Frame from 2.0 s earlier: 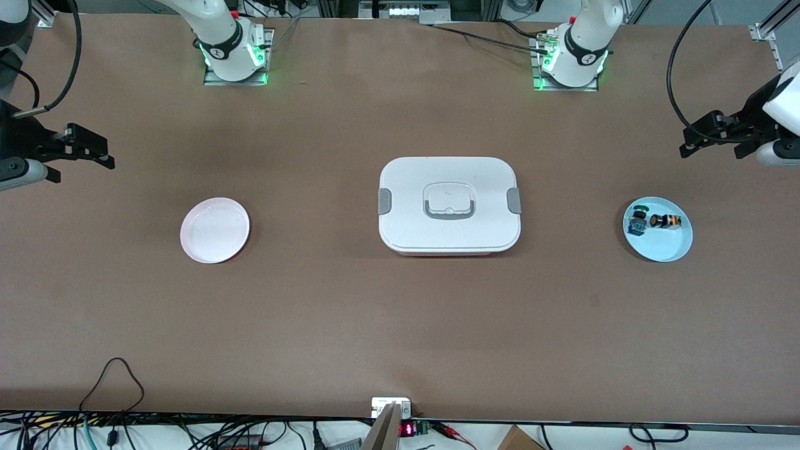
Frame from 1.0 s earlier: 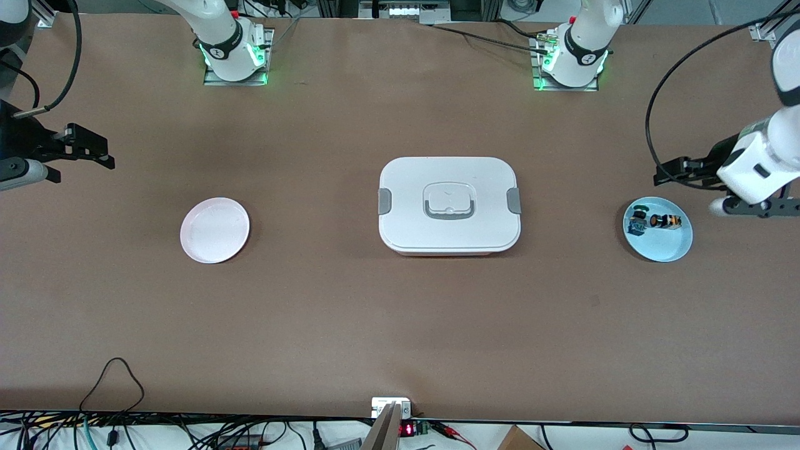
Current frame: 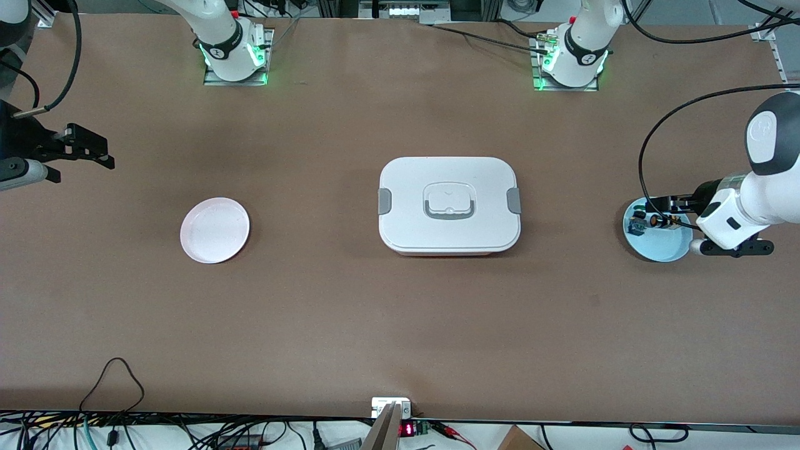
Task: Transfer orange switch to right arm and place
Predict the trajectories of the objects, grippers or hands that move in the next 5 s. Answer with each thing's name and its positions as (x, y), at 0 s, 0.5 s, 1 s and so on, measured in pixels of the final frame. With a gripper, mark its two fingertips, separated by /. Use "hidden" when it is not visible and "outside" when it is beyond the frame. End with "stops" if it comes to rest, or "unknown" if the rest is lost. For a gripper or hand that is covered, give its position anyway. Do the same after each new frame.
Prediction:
robot's left gripper: (648, 207)/(688, 207) (658, 209)/(696, 210) (655, 210)/(691, 212) (659, 207)/(693, 209) (659, 214)/(693, 218) (661, 219)/(694, 224) (661, 223)/(694, 228) (656, 223)/(689, 228) stops

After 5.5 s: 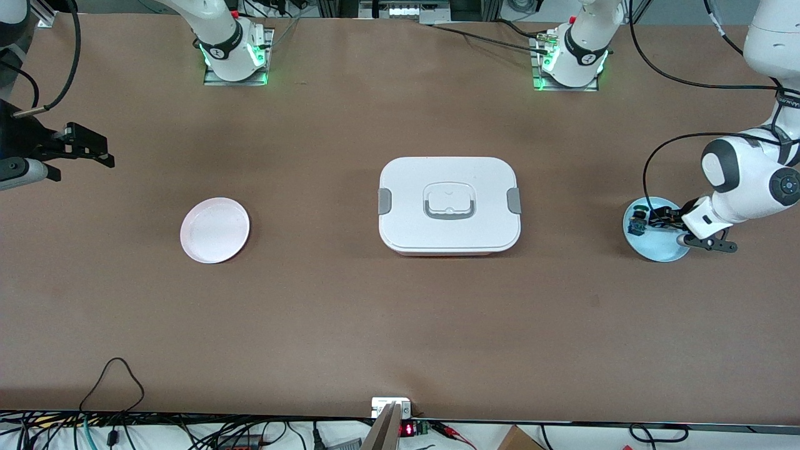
orange and black switch: (666, 221) (666, 221) (666, 221) (672, 220) (678, 219) (681, 218) (662, 217) (631, 203) (600, 190) (571, 179) (539, 172)
robot's left gripper: (651, 222)/(682, 228) (653, 223)/(676, 227) (653, 222)/(676, 227) (667, 218)/(692, 224) (679, 221)/(705, 230) (664, 215)/(691, 228) (641, 209)/(663, 230) (621, 197)/(634, 227) (594, 172)/(598, 209) (563, 156)/(559, 192) (531, 153)/(524, 188)
robot's right gripper: (62, 176)/(111, 163) (62, 176)/(111, 163) (64, 176)/(113, 163) (66, 176)/(115, 163) (66, 176)/(115, 163) (66, 176)/(115, 163) (66, 176)/(115, 163) (65, 177)/(114, 165) (71, 200)/(120, 188) (111, 215)/(155, 206) (157, 187)/(189, 180)

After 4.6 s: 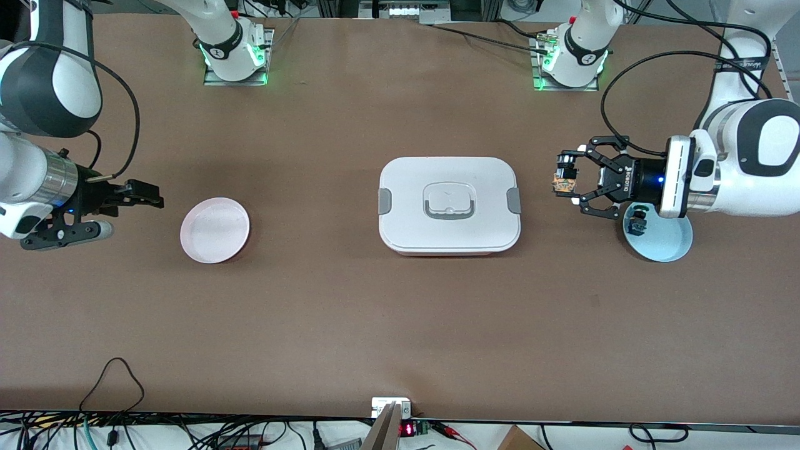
orange and black switch: (565, 176) (532, 171) (499, 167) (479, 163) (469, 162) (467, 166) (465, 167) (464, 167) (464, 168) (460, 172) (453, 177)
robot's left gripper: (560, 156)/(556, 192) (521, 149)/(513, 184) (491, 142)/(481, 175) (478, 140)/(468, 173) (468, 140)/(457, 173) (465, 148)/(456, 181) (463, 148)/(454, 181) (463, 148)/(454, 181) (463, 149)/(455, 182) (463, 149)/(454, 183) (467, 150)/(457, 195)
robot's right gripper: (119, 211)/(160, 203) (171, 181)/(199, 173) (248, 160)/(249, 144) (331, 158)/(322, 140) (409, 143)/(410, 126) (443, 150)/(445, 136) (457, 165)/(463, 153) (463, 174)/(468, 165) (468, 176)/(471, 172) (468, 177)/(470, 173) (457, 187)/(461, 182)

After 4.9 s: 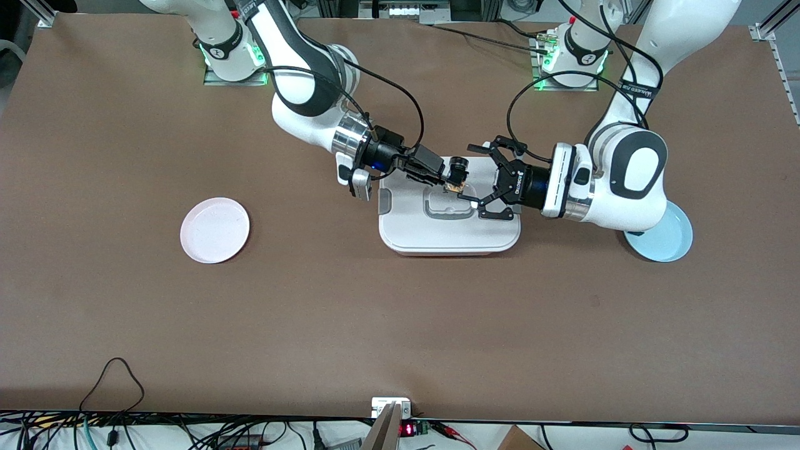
orange and black switch: (456, 175) (423, 186) (364, 189) (296, 158) (228, 127) (192, 108) (184, 107) (174, 124) (138, 146) (130, 153) (122, 152)
robot's left gripper: (467, 149)/(457, 194) (469, 152)/(460, 197) (502, 164)/(496, 209) (555, 173)/(552, 218) (578, 173)/(574, 215) (596, 171)/(593, 211) (631, 174)/(638, 209) (672, 175)/(702, 198) (641, 155)/(685, 163) (659, 134)/(707, 139) (672, 146)/(722, 147)
robot's right gripper: (459, 186)/(462, 181) (431, 204)/(434, 199) (370, 203)/(370, 196) (280, 167)/(276, 159) (220, 133)/(213, 122) (203, 117)/(194, 103) (200, 116)/(191, 103) (181, 132)/(184, 123) (136, 155)/(152, 152) (123, 162)/(139, 160) (116, 159)/(133, 157)

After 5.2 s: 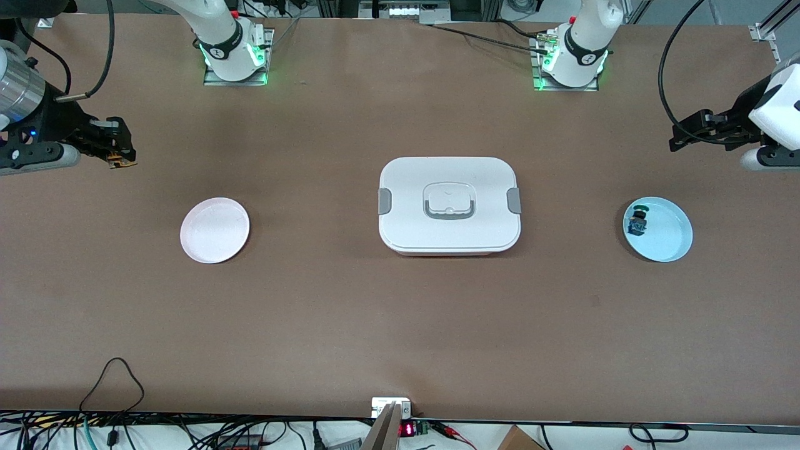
orange and black switch: (119, 151) (121, 157) (162, 188) (195, 211) (214, 222) (219, 227) stops
robot's left gripper: (672, 146)/(723, 146) (674, 150)/(725, 149) (686, 156)/(737, 157) (682, 155)/(733, 157) stops
robot's right gripper: (115, 159)/(132, 157) (116, 164)/(133, 162) (153, 196)/(168, 194) (191, 219)/(204, 218) (208, 232)/(219, 231) (212, 236)/(223, 235) (209, 237)/(226, 235) (183, 231)/(218, 228) (128, 198)/(170, 193) (59, 160)/(108, 156) (59, 167)/(108, 163)

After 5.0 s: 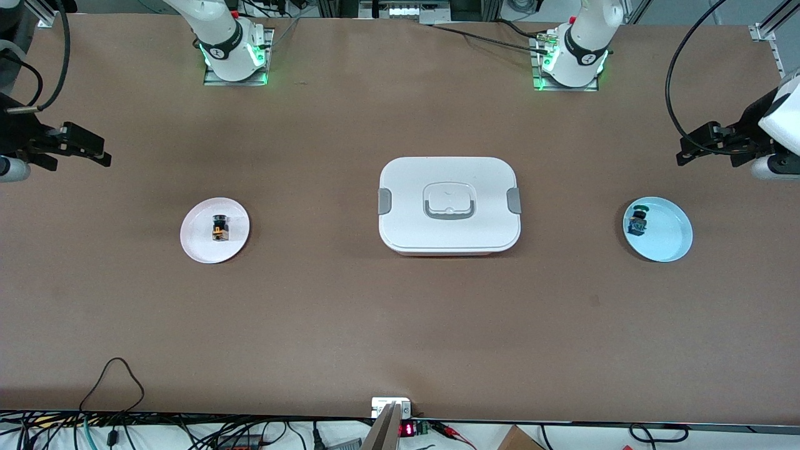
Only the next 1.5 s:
robot's right gripper: (58, 166)/(107, 162) (58, 180)/(108, 177) stops

